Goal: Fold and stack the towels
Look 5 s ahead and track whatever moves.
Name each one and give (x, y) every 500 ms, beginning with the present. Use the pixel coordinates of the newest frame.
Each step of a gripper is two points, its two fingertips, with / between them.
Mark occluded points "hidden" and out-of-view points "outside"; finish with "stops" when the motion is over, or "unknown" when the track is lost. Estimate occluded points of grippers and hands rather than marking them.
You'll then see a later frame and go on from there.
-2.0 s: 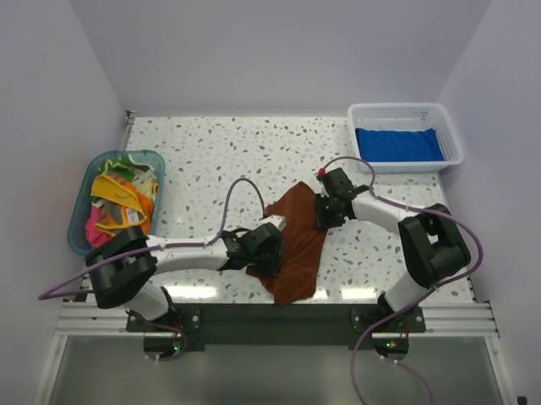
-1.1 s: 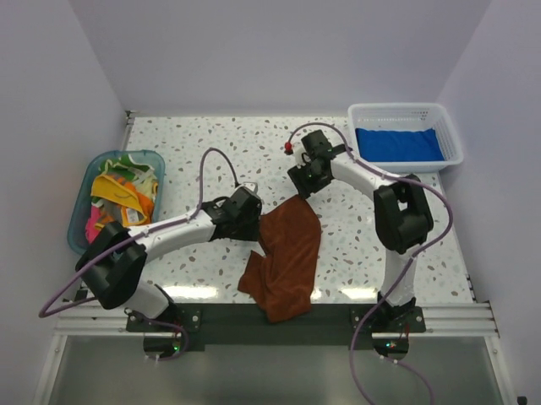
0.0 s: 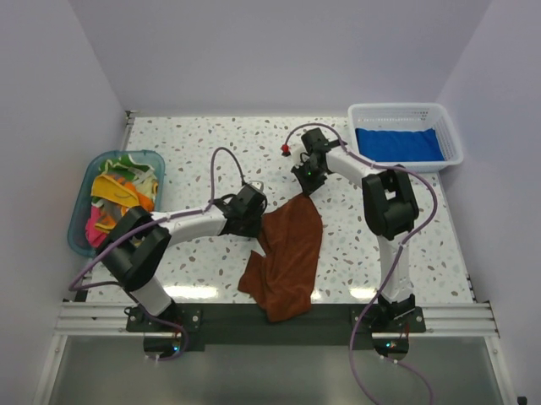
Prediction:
brown towel: (287, 258) (287, 258) (288, 258) (273, 182) (258, 105) (255, 118) (262, 167) (264, 179) (263, 178) (262, 184) (262, 187)
robot's left gripper: (248, 231)/(258, 232) (253, 229)/(260, 230) (262, 231)/(262, 231) (235, 195)/(235, 195) (192, 69)/(192, 69) (162, 76)/(162, 76) (168, 73)/(168, 73) (204, 101)/(204, 101) (206, 116)/(206, 116) (209, 154)/(209, 154) (210, 155)/(210, 155)
robot's right gripper: (306, 196)/(306, 196) (307, 196)/(307, 196) (309, 197)/(309, 197) (316, 174)/(316, 174) (329, 65)/(329, 65) (347, 79)/(347, 79) (351, 73)/(351, 73) (308, 95)/(308, 95) (304, 109)/(304, 109) (308, 154)/(308, 154) (311, 148)/(311, 148)

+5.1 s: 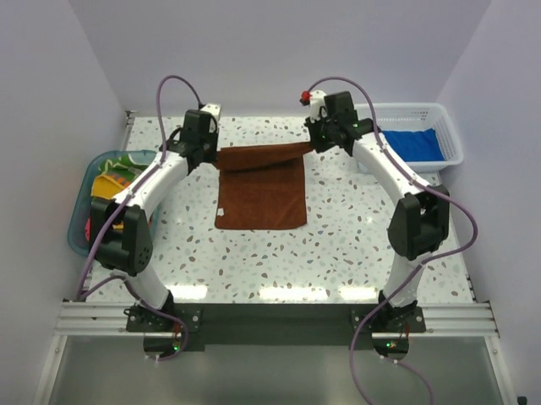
brown towel: (262, 187) (262, 189) (263, 191) (264, 196) (265, 197) (266, 199) stops
robot's left gripper: (210, 154)/(210, 154) (210, 183)/(210, 183) (214, 206)/(214, 206) (216, 218)/(216, 218) (214, 198)/(214, 198) (215, 217)/(215, 217) (212, 230)/(218, 230) (202, 234)/(223, 232) (219, 227)/(232, 225) (216, 236)/(230, 233) (216, 236)/(227, 232)
robot's right gripper: (313, 145)/(313, 145) (311, 190)/(311, 190) (312, 200)/(312, 200) (314, 205)/(314, 205) (317, 189)/(317, 189) (317, 206)/(317, 206) (316, 219)/(319, 219) (305, 235)/(314, 230) (292, 216)/(301, 212) (301, 235)/(310, 232) (320, 221)/(331, 222)

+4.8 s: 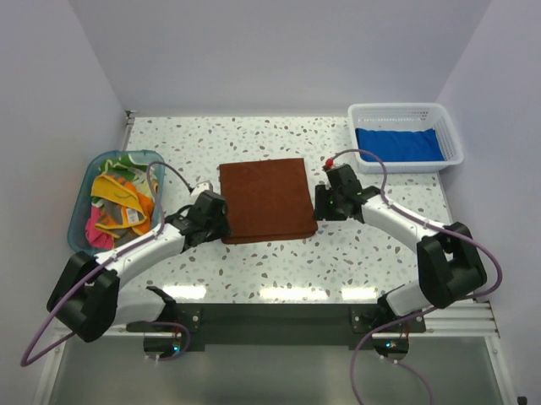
robot's left gripper: (216, 233)/(228, 229) (218, 236)/(227, 233) (221, 231)/(230, 228) (222, 230)/(230, 228) (226, 229)/(226, 229) (227, 226)/(227, 226) (227, 224)/(227, 224) (226, 222)/(226, 222) (220, 211)/(220, 211) (221, 243)/(221, 243) (227, 216)/(227, 216)
robot's right gripper: (313, 218)/(325, 217) (318, 220)/(329, 222) (317, 221)/(328, 223) (317, 221)/(328, 223) (317, 222)/(327, 224) (313, 222)/(319, 224) (312, 226)/(319, 227) (317, 225)/(317, 225) (317, 214)/(317, 214) (317, 240)/(317, 240) (313, 209)/(313, 209)

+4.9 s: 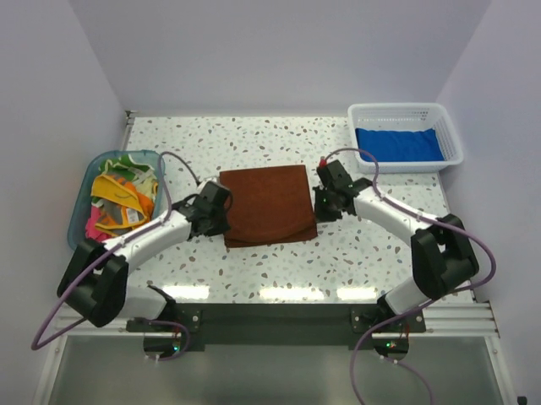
brown towel: (268, 207) (265, 183) (266, 186) (267, 197) (268, 205) (268, 206) (268, 212) (270, 214) (271, 216) (272, 219) (273, 221)
robot's left gripper: (224, 229)/(224, 229) (211, 118)/(211, 118) (215, 123)/(215, 123) (216, 179)/(216, 179) (224, 225)/(224, 225) (222, 226)/(222, 226) (220, 228)/(220, 228) (231, 248)/(231, 248) (224, 246)/(224, 246) (224, 246)/(225, 246) (226, 259)/(231, 259)
robot's right gripper: (315, 220)/(315, 220) (309, 127)/(309, 127) (308, 112)/(308, 112) (316, 169)/(316, 169) (319, 211)/(319, 211) (318, 212)/(318, 212) (322, 222)/(322, 222) (323, 238)/(323, 238) (325, 228)/(325, 228) (327, 231)/(327, 231) (328, 241)/(331, 241)

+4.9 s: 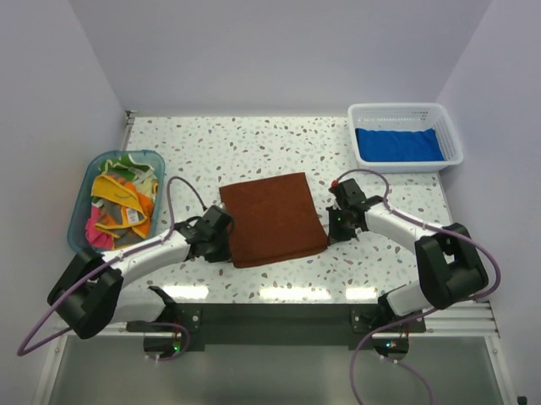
robot's left gripper: (227, 259)/(230, 258) (220, 268)/(237, 266) (239, 264)/(246, 263) (219, 280)/(234, 278) (216, 283)/(235, 281) (218, 282)/(236, 280) (220, 262)/(239, 258) (204, 230)/(223, 224) (210, 207)/(220, 204) (215, 205)/(223, 203) (216, 207)/(222, 205)
robot's right gripper: (329, 241)/(329, 241) (325, 235)/(332, 234) (316, 233)/(319, 233) (316, 238)/(320, 238) (303, 245)/(304, 245) (247, 253)/(249, 252) (247, 255)/(248, 255) (248, 253)/(251, 252) (271, 231)/(276, 229) (287, 235)/(290, 234) (290, 239)/(293, 238)

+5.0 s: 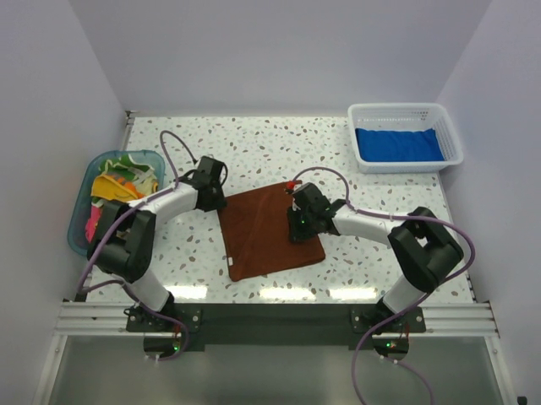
brown towel: (270, 230) (270, 230) (269, 230) (268, 230) (269, 230) (269, 230) (269, 230) (269, 230) (270, 228) (270, 224) (269, 219)
robot's left gripper: (216, 207)/(222, 205) (217, 205)/(223, 204) (219, 204)/(219, 204) (214, 196)/(215, 195) (201, 195)/(220, 194) (202, 182)/(222, 184) (210, 187)/(228, 195) (210, 191)/(226, 200) (212, 189)/(225, 197) (217, 191)/(226, 196) (222, 194)/(222, 194)
robot's right gripper: (290, 239)/(293, 238) (290, 239)/(293, 238) (290, 239)/(293, 238) (290, 239)/(293, 238) (286, 227)/(294, 224) (294, 180)/(301, 176) (293, 177)/(299, 168) (294, 185)/(298, 179) (299, 181)/(299, 181) stops

